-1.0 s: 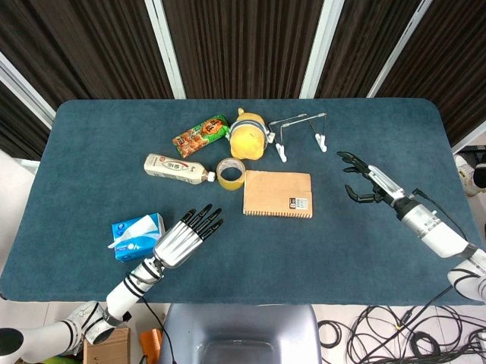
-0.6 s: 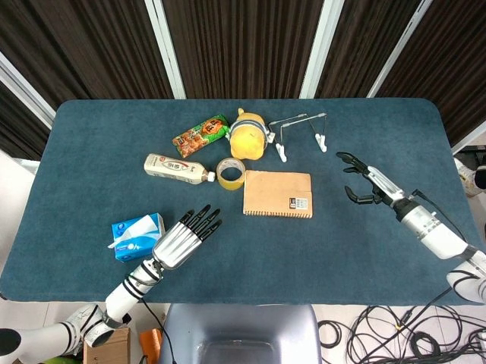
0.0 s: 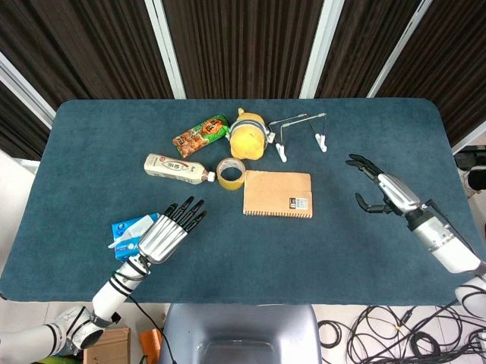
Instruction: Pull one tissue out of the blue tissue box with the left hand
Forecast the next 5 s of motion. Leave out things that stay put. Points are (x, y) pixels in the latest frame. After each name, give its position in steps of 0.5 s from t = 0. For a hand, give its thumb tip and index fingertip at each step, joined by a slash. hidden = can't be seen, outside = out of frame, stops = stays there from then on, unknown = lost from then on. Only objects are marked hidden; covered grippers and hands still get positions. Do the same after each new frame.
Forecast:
white tissue: (136, 230) (136, 230) (136, 230) (136, 230) (136, 230) (136, 229) (137, 227) (137, 226) (124, 209) (100, 209) (91, 217)
left hand: (184, 235)/(206, 212) (148, 233)/(165, 201) (129, 251)/(142, 218) (125, 247)/(126, 221) (126, 246)/(126, 221) (122, 241)/(122, 218) (118, 232)/(120, 221) (119, 229)/(120, 217) (100, 202)/(99, 194) (75, 204)/(75, 198) (69, 212)/(70, 205)
right hand: (356, 193)/(345, 162) (398, 223)/(387, 192) (424, 255)/(416, 222) (418, 260)/(408, 228) (412, 263)/(400, 232) (410, 263)/(399, 232) (410, 263)/(399, 232) (409, 263)/(397, 232) (407, 263)/(395, 233) (405, 264)/(392, 233) (404, 265)/(391, 235)

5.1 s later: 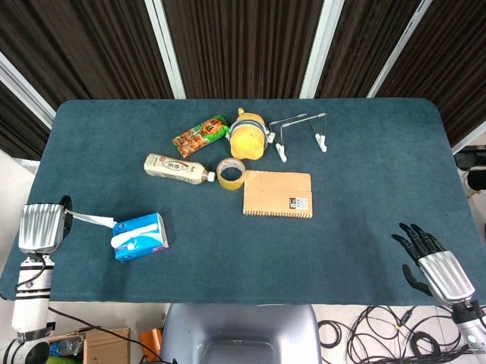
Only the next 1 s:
white tissue: (90, 219) (106, 215) (111, 214)
left hand: (68, 213)/(69, 206) (82, 224)/(81, 188) (91, 241)/(93, 199)

